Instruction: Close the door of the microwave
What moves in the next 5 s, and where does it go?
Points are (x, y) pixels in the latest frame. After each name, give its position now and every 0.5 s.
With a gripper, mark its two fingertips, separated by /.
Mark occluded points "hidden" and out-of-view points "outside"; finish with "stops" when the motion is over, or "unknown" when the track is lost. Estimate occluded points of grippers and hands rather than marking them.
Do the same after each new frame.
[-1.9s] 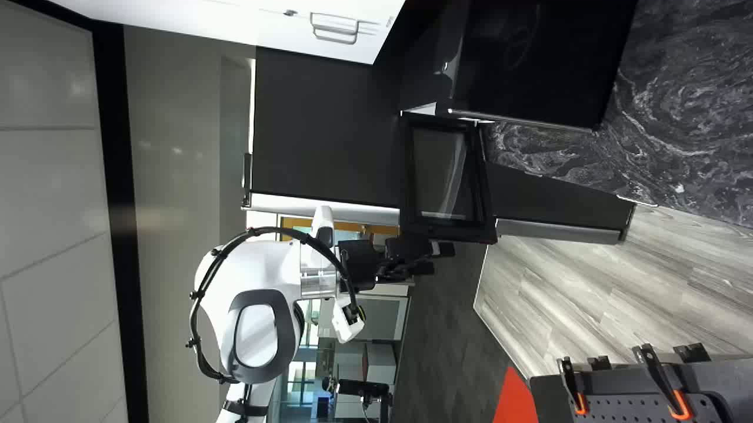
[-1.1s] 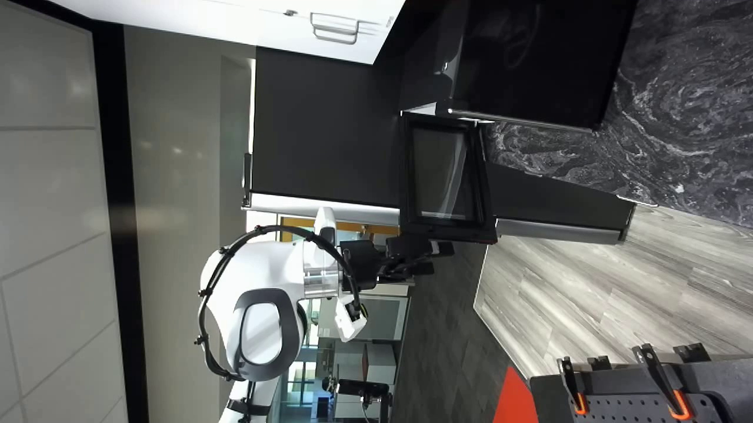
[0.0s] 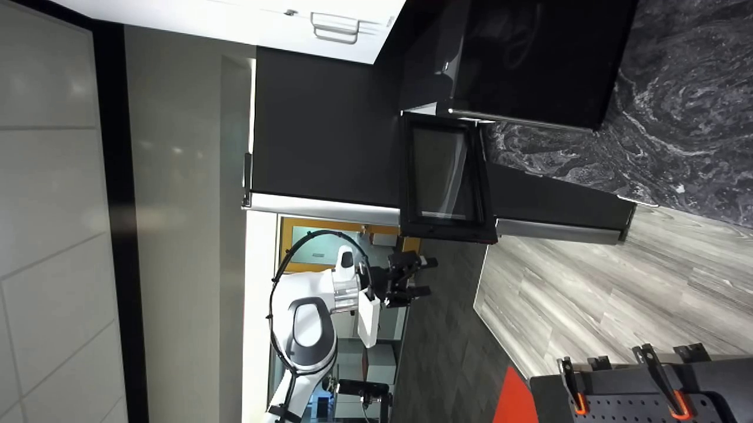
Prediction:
gripper: (437, 262)/(430, 289) (427, 271)/(422, 298) (427, 271)/(423, 298) (425, 276)/(426, 304) (424, 269)/(431, 298) (419, 255)/(432, 281) (415, 250)/(428, 273) (416, 242)/(424, 255) (423, 229)/(423, 229) (425, 226)/(425, 226) (428, 214)/(429, 214)

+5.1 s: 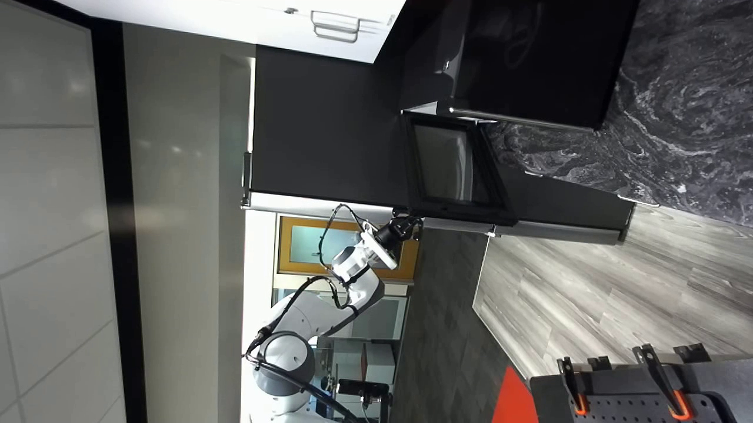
black microwave door: (454, 166) (460, 155) (470, 142) (479, 130) (481, 127) (481, 127) (481, 127) (482, 127) (487, 122) stops
gripper: (429, 208)/(430, 208) (431, 182)/(431, 182) (448, 163)/(448, 163) (464, 185)/(465, 186) (488, 179)/(489, 180) (494, 171)/(495, 171) (494, 165)/(494, 165) (496, 140)/(497, 140) (499, 128)/(499, 129) (500, 124)/(501, 124) (493, 137)/(493, 138)

